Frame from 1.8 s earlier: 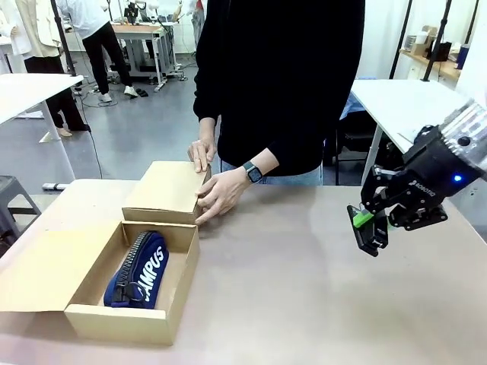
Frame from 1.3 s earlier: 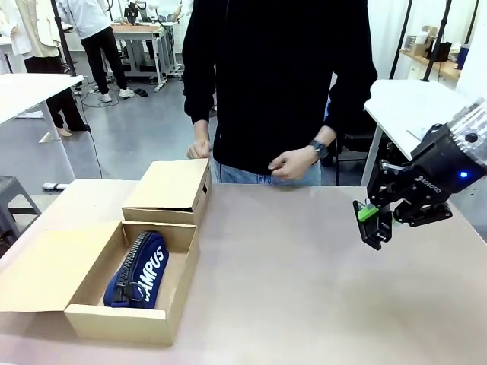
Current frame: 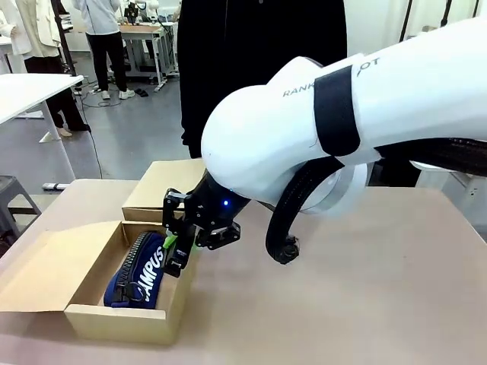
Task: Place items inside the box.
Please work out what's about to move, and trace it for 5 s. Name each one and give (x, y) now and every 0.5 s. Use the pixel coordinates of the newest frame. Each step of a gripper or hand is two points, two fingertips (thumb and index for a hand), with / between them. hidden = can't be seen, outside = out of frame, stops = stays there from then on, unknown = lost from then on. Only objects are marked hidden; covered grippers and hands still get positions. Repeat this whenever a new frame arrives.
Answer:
black stapler: (179, 252) (166, 254) (153, 256) (164, 269) (174, 279) stops
hand on the left: outside outside outside outside outside outside outside (255, 189)/(248, 198) (247, 189)/(241, 198) (241, 189)/(235, 198) (240, 189)/(233, 199)
hand on the right: outside outside outside outside (311, 197)/(314, 207) (322, 197)/(325, 207) (340, 197)/(342, 207) (352, 197)/(355, 207) (344, 196)/(346, 207) (335, 195)/(337, 205) (333, 195)/(336, 205)
robot's left gripper: outside outside outside outside outside outside outside outside outside outside outside/(1, 164)
robot's right gripper: (182, 255)/(166, 247) (176, 258)/(160, 253) (157, 260)/(142, 256) (163, 253)/(136, 246) (174, 248)/(130, 234) (224, 216)/(188, 186) (349, 202)/(343, 153) (408, 212)/(416, 171) (403, 213)/(410, 171) stops

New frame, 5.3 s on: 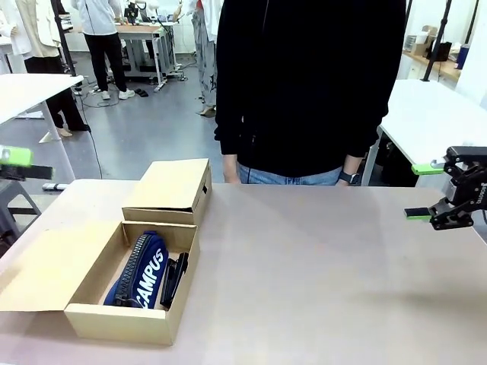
robot's left gripper: (31, 161)/(51, 174) (25, 227)/(49, 195) (16, 235)/(35, 192) (20, 245)/(39, 204) outside/(21, 229) outside/(6, 240) outside/(15, 242) outside/(20, 252) outside/(13, 270) outside/(27, 265) (10, 287)/(42, 258)

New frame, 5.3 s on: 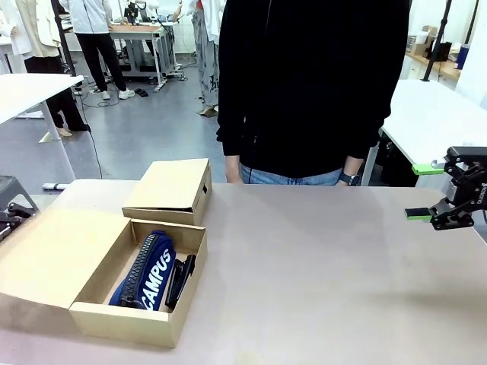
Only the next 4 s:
cardboard box with hinged lid: (108, 273) (107, 268) (107, 263) (122, 270) (138, 278) (142, 280) stops
hand on the right: (334, 195)/(336, 206) (333, 195)/(335, 206) (331, 194)/(333, 205) (330, 193)/(333, 204) (330, 193)/(332, 203) (329, 192)/(331, 202) (327, 191)/(329, 201) (323, 189)/(325, 199) (319, 186)/(322, 197)
robot's left gripper: (12, 271)/(45, 242) (4, 256)/(39, 225) (5, 293)/(50, 253) (56, 317)/(100, 275) (85, 276)/(117, 236) (149, 265)/(167, 232) (173, 273)/(186, 242) (158, 254)/(169, 229) (94, 205)/(109, 206)

